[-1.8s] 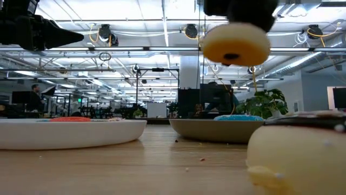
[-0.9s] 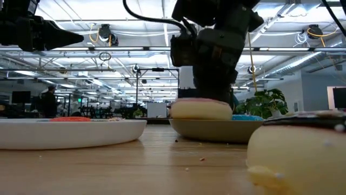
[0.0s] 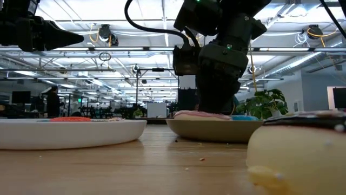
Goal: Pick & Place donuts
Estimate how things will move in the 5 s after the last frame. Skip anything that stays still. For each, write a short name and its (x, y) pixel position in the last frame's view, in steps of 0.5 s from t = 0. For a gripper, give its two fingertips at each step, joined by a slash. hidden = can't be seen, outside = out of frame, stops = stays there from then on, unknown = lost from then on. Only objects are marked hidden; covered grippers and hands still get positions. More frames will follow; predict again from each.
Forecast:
pink frosted donut: (203, 122) (206, 104) (205, 109) (200, 108) (198, 107) (199, 107) (198, 108) (197, 108) (195, 112) (194, 115) (194, 118)
robot's left gripper: (86, 38)/(85, 38) (86, 38)/(85, 38) (85, 35)/(84, 35) (88, 29)/(86, 28) (121, 40)/(119, 39) (169, 51)/(167, 50) (195, 81)/(194, 80) (193, 89)/(193, 88) (192, 98)/(192, 98) stops
robot's right gripper: (200, 124)/(201, 124) (202, 106)/(202, 108) (201, 109)/(201, 111) (196, 108)/(197, 109) (197, 108)/(198, 109) (194, 107)/(196, 108) (196, 108)/(198, 109) (193, 106)/(195, 108) (191, 102)/(193, 104) (197, 105)/(198, 106) (198, 92)/(200, 94)

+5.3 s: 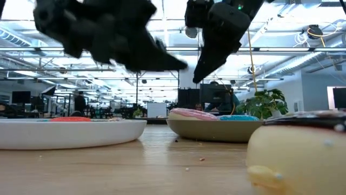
robot's left gripper: (193, 66)/(192, 65) (143, 2)/(142, 1) (94, 25)/(94, 25) (98, 55)/(98, 55) (99, 54)/(98, 54) (98, 52)/(98, 51) (98, 52)/(98, 51) (98, 52)/(98, 52) stops
robot's right gripper: (197, 72)/(198, 75) (204, 67)/(204, 68) (201, 69)/(201, 69) (217, 61)/(217, 61) (239, 12)/(239, 12) outside outside outside (315, 34)/(274, 49) (338, 104)/(246, 105) (342, 150)/(251, 133)

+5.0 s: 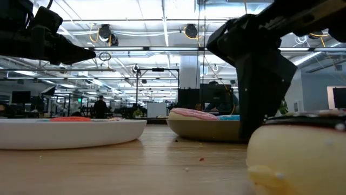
chocolate frosted donut with sprinkles: (316, 160) (314, 153) (315, 104) (320, 66) (323, 51) (322, 79) (292, 51) (277, 69) (267, 99) (265, 113) (267, 115)
robot's right gripper: (342, 150)/(251, 133) (322, 186)/(265, 167) (296, 154)/(292, 153) (266, 19)/(265, 20) (301, 52)/(301, 52) (304, 74)/(304, 74) (273, 45)/(273, 46) (260, 63)/(260, 64) (256, 100)/(256, 101) (253, 113)/(253, 113) (262, 122)/(262, 122)

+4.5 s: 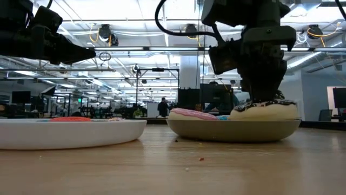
chocolate frosted donut with sprinkles: (265, 113) (267, 115) (269, 117) stops
robot's left gripper: (98, 54)/(98, 54) (98, 54)/(98, 54) (98, 55)/(98, 54) (98, 55)/(98, 55) (99, 55)/(98, 55) (99, 47)/(99, 47) (99, 58)/(99, 58) (98, 48)/(97, 48) (95, 47)/(95, 47) (94, 55)/(93, 55) (94, 74)/(93, 74)
robot's right gripper: (253, 113)/(253, 113) (262, 122)/(262, 122) (259, 116)/(257, 120) (253, 93)/(251, 102) (236, 20)/(233, 27) (261, 23)/(261, 23) (279, 8)/(279, 8) (283, 26)/(283, 26) (279, 41)/(279, 41) (272, 50)/(272, 50) (271, 50)/(271, 50)

